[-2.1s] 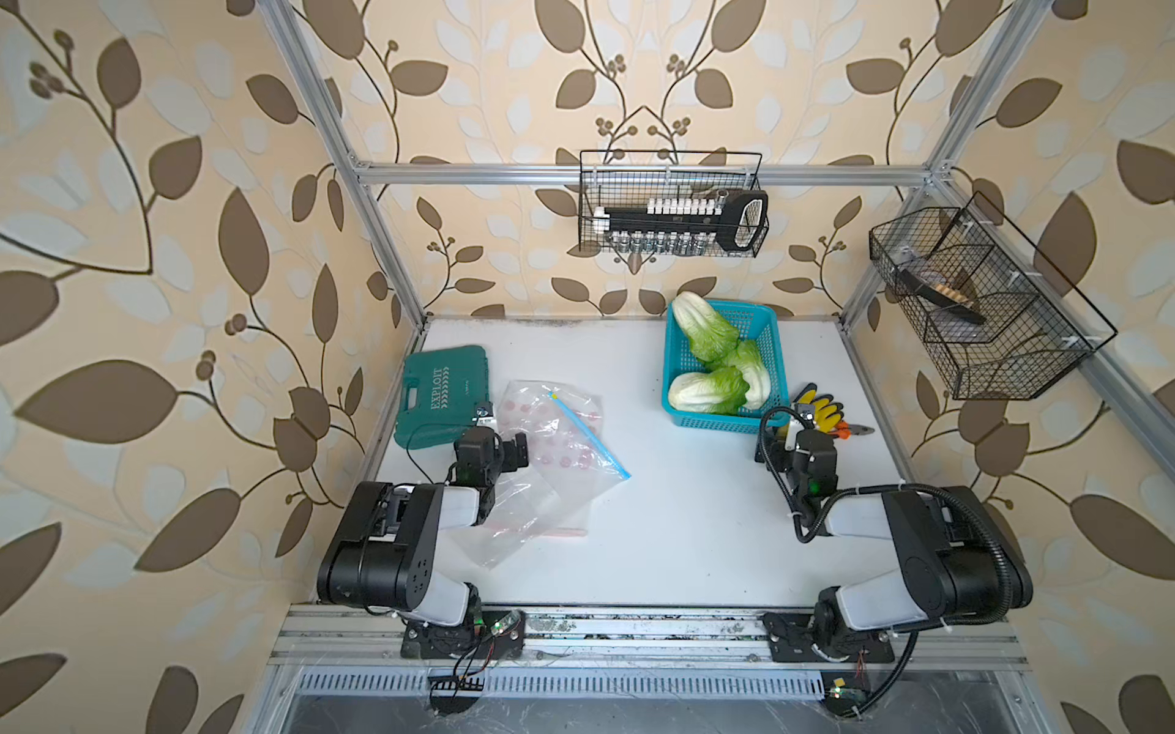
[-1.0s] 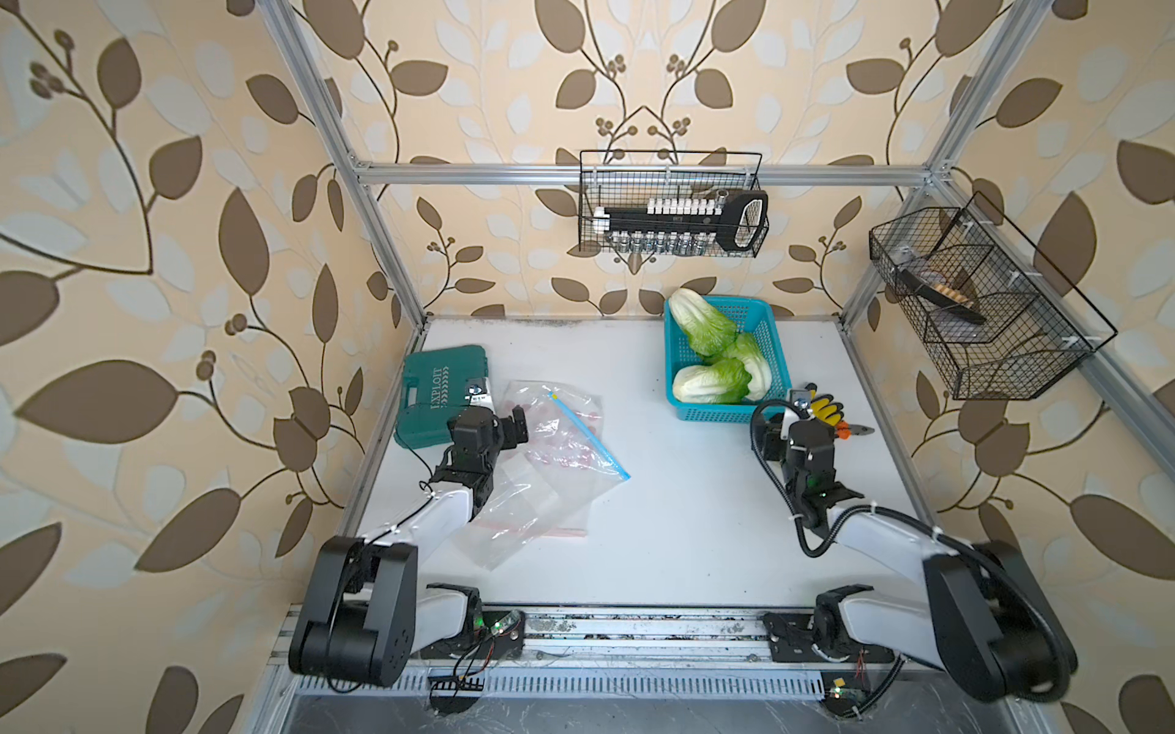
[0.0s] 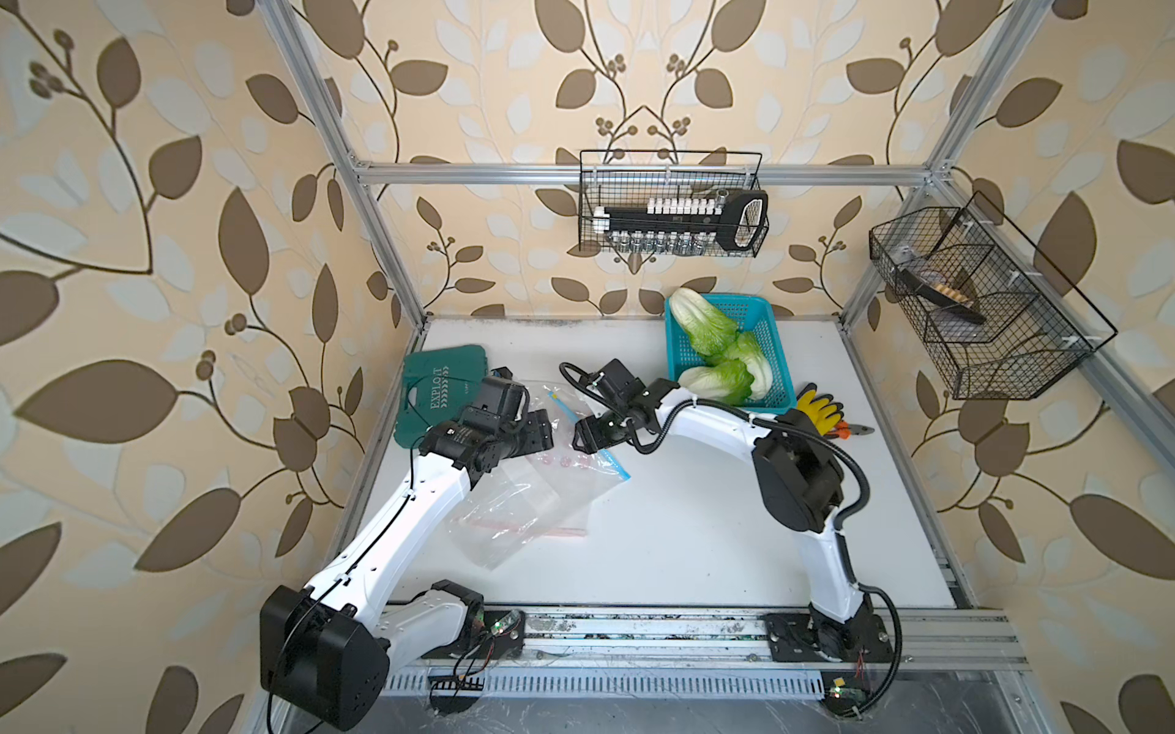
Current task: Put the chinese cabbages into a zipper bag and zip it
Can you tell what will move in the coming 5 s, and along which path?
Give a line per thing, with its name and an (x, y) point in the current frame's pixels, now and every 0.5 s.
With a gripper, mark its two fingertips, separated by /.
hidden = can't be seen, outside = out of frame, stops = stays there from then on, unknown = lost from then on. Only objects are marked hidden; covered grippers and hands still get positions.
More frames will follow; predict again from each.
clear bag with blue zipper: (534, 477) (534, 478) (534, 479) (542, 469) (573, 450) (582, 443) (591, 438) (586, 434) stops
robot's left gripper: (511, 437)/(549, 428) (517, 440)/(552, 434) (524, 438)/(557, 432) (540, 399)/(578, 392) (609, 408)/(642, 405) (632, 404)/(633, 404) (634, 407)/(635, 407) (619, 421)/(655, 429) (618, 435)/(654, 444) (613, 433)/(627, 437) (629, 440)/(630, 440)
robot's right gripper: (575, 446)/(597, 438) (567, 439)/(586, 433) (577, 445)/(586, 441) (599, 427)/(599, 427) (630, 426)/(630, 426) (632, 419)/(642, 421) (647, 428)/(654, 430) (644, 420)/(644, 420) (642, 416)/(643, 416) (642, 419)/(642, 419) (648, 410)/(655, 415)

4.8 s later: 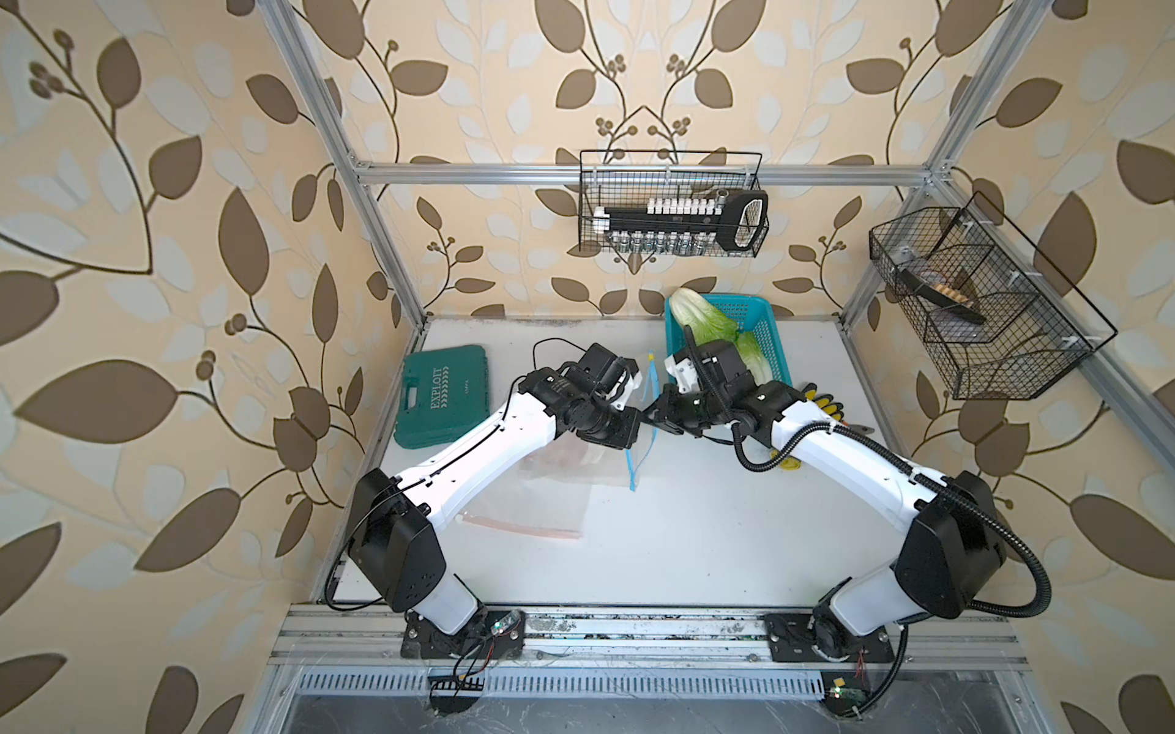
clear bag with blue zipper: (580, 429) (580, 429) (586, 435) (582, 432) (579, 430) (578, 429) (583, 425) (588, 424) (595, 425) (607, 431) (607, 441)
chinese cabbage 1: (714, 384) (714, 384) (712, 384) (704, 379) (696, 374) (697, 377) (706, 366) (707, 343) (703, 354) (704, 374) (702, 383)
robot's left gripper: (632, 438)/(636, 439) (630, 440)/(631, 441) (636, 449)/(637, 449) (633, 445)/(634, 445) (628, 439)/(630, 440) (630, 436)/(631, 437) (635, 429)/(636, 429) (645, 428)/(646, 428) (648, 412)/(649, 412) (661, 408)/(662, 408) (669, 423)/(670, 423)
robot's right gripper: (641, 417)/(641, 417) (710, 387)/(737, 399) (716, 373)/(746, 393) (714, 369)/(717, 373) (715, 341)/(739, 370) (694, 364)/(709, 384) (717, 354)/(719, 358) (728, 337)/(731, 338) (709, 360)/(712, 361) (715, 375)/(719, 376) (717, 371)/(720, 372)

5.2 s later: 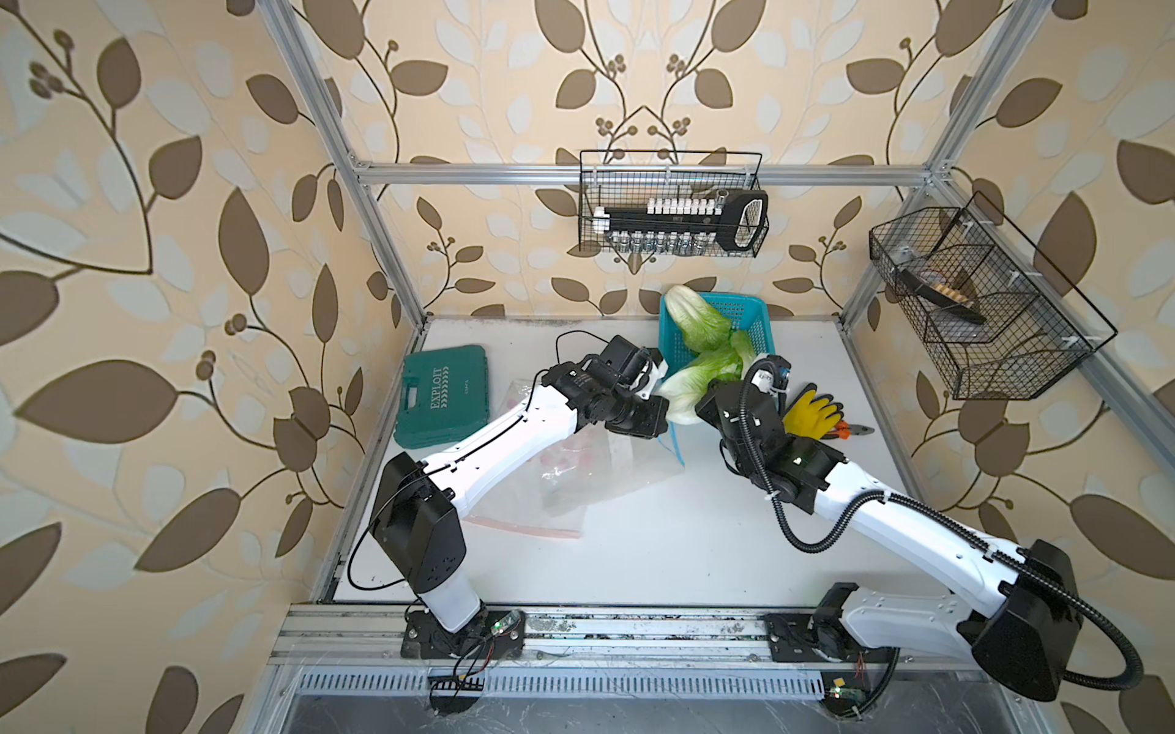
clear bag with blue zipper: (606, 446) (611, 453) (622, 484) (627, 489) (634, 465) (634, 454) (622, 445) (615, 445) (607, 450) (599, 463) (595, 467)
chinese cabbage 1: (699, 385) (701, 396) (699, 397) (699, 394) (704, 388) (703, 381) (697, 380) (692, 381) (686, 388) (681, 406) (685, 429)
robot's left gripper: (666, 429)/(667, 429) (678, 426)/(679, 427) (685, 437)/(686, 438) (689, 422)/(689, 423) (691, 424)/(692, 425) (701, 398)/(702, 399) (682, 400)/(682, 401) (676, 403)/(677, 404) (674, 405)/(675, 406) (667, 414)/(667, 415) (671, 431)/(671, 432)
robot's right gripper: (712, 383)/(715, 385) (707, 402)/(710, 403) (698, 403)/(701, 405) (702, 390)/(704, 392) (692, 389)/(695, 390) (704, 378)/(707, 380) (690, 372)/(710, 388) (702, 360)/(733, 372) (686, 370)/(689, 372) (667, 397)/(667, 398) (686, 425)/(687, 425)

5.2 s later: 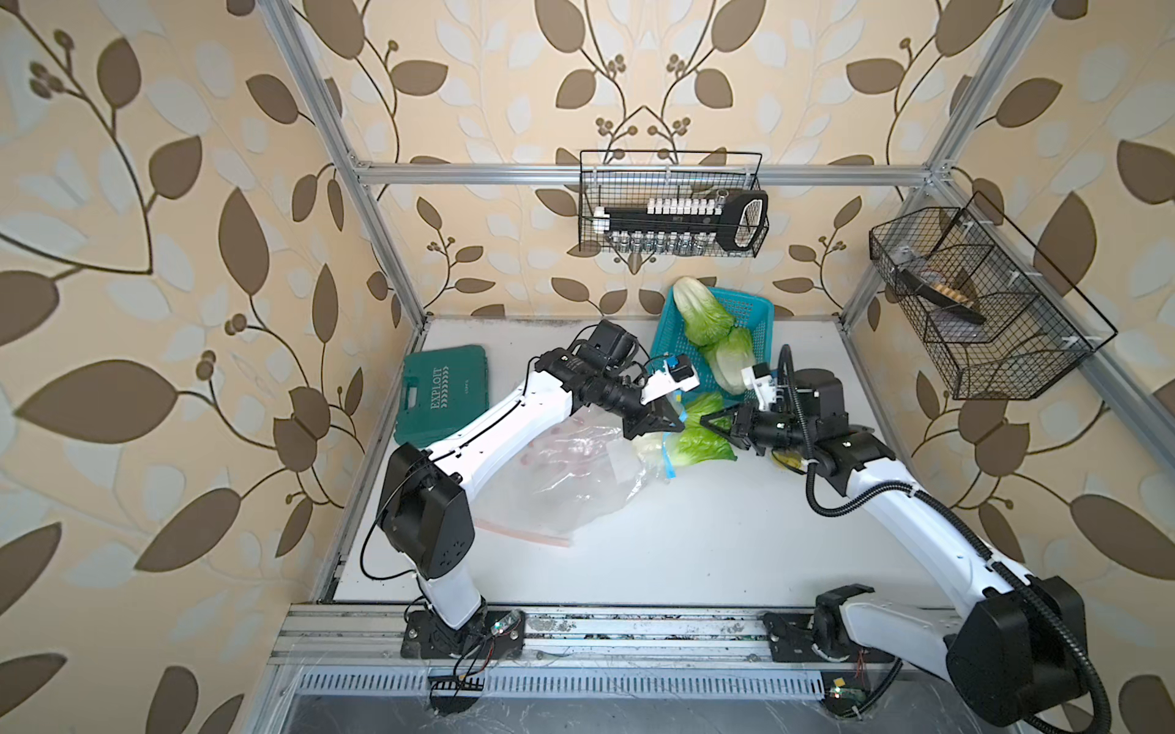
clear bag with blue zipper: (593, 468) (599, 477) (607, 480) (617, 467) (621, 473) (629, 466) (630, 458) (627, 456) (648, 444) (667, 411) (666, 404)
chinese cabbage 1: (687, 437) (682, 443) (675, 446) (663, 439) (659, 433) (657, 425) (653, 423) (648, 423) (659, 412) (667, 421) (662, 425)
robot's left gripper: (681, 427)/(681, 429) (680, 469)/(680, 470) (679, 451)/(679, 452) (698, 434)/(698, 435) (690, 444)/(690, 445) (671, 406)/(671, 406) (672, 391)/(673, 392) (674, 391)/(674, 392) (644, 369)/(659, 372) (600, 352)/(618, 348) (596, 373)/(612, 359)
robot's right gripper: (701, 421)/(702, 422) (716, 410)/(716, 411) (679, 443)/(679, 443) (694, 410)/(694, 411) (667, 419)/(669, 422) (670, 399)/(685, 408) (671, 424)/(686, 428) (663, 432)/(677, 435) (677, 402)/(677, 402) (689, 353)/(690, 353) (689, 347)/(689, 347)

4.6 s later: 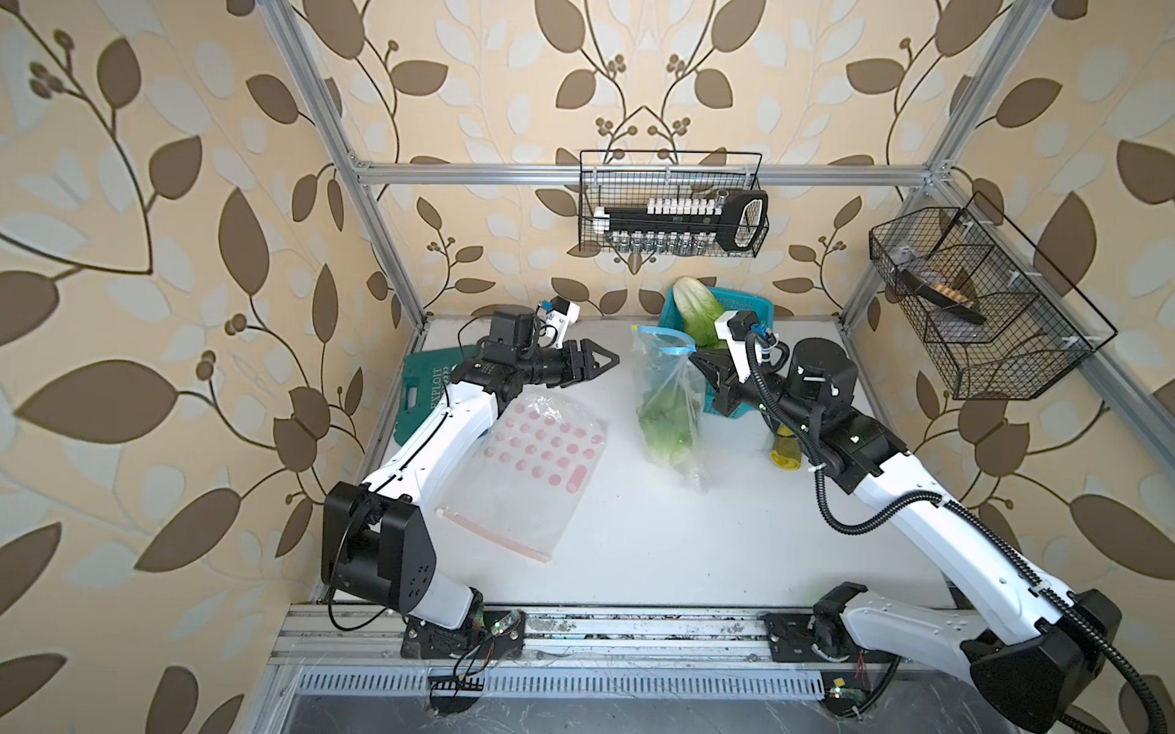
clear bag with blue zipper: (670, 404) (665, 404) (663, 425) (661, 429) (661, 431) (573, 392) (551, 429) (558, 437) stops
chinese cabbage 1: (668, 424) (661, 426) (656, 438) (654, 440) (657, 443) (571, 400) (549, 429) (553, 434) stops
robot's left gripper: (600, 365)/(618, 359) (595, 368)/(613, 350) (619, 383)/(645, 369) (573, 391)/(606, 376) (603, 417)/(619, 408) (582, 327)/(583, 327) (588, 397)/(589, 397) (607, 402)/(608, 402) (604, 418)/(629, 421) (585, 464)/(614, 473) (588, 447)/(594, 448)
robot's right gripper: (690, 353)/(690, 353) (683, 355)/(683, 354) (663, 380)/(663, 380) (660, 387)/(660, 387) (655, 390)/(655, 390) (609, 410)/(609, 410) (594, 469)/(606, 459) (610, 427)/(632, 422) (614, 429)/(615, 429) (602, 422)/(602, 422) (607, 432)/(607, 432)

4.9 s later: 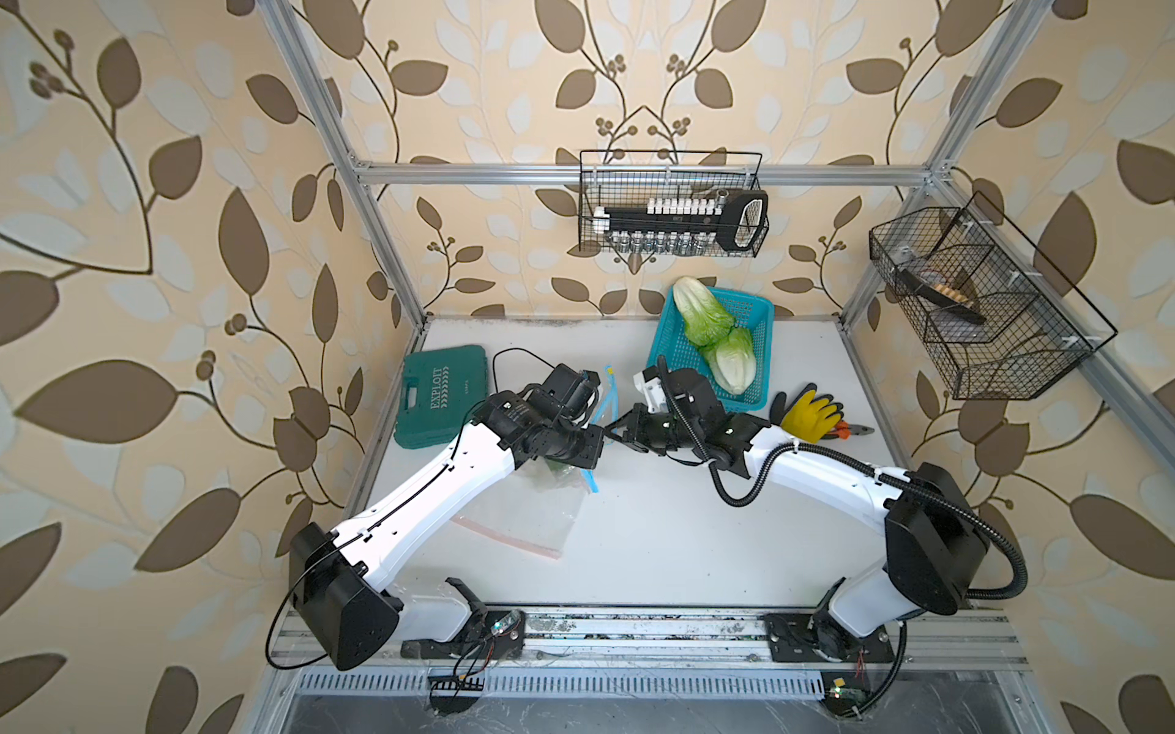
clear bag with blue zipper: (553, 439) (553, 439) (560, 428) (564, 426) (567, 424) (567, 426) (567, 429) (569, 432) (570, 435) (564, 437) (580, 448)
teal plastic basket: (712, 350) (712, 350) (712, 350) (715, 363) stops
chinese cabbage 2: (701, 312) (701, 312) (701, 312) (703, 324) (705, 334) (700, 332) (687, 324) (683, 333) (666, 390) (640, 443) (653, 471)
chinese cabbage 3: (731, 360) (731, 360) (731, 360) (733, 373) (735, 384) (734, 388) (724, 391) (717, 393) stops
robot's left gripper: (586, 449)/(596, 451) (586, 444)/(587, 444) (594, 421)/(596, 421) (601, 419)/(602, 419) (604, 413)/(605, 413) (606, 418)/(607, 418) (604, 425)/(605, 425) (605, 422)/(606, 423) (606, 423)/(607, 423) stops
robot's right gripper: (605, 431)/(605, 431) (609, 432)/(609, 432) (667, 382)/(690, 391) (692, 387)/(718, 392) (725, 392)/(765, 395) (702, 357)/(739, 345) (703, 353)/(709, 351) (711, 343)/(712, 343) (704, 393)/(704, 393) (671, 455)/(671, 455) (680, 479)/(681, 479)

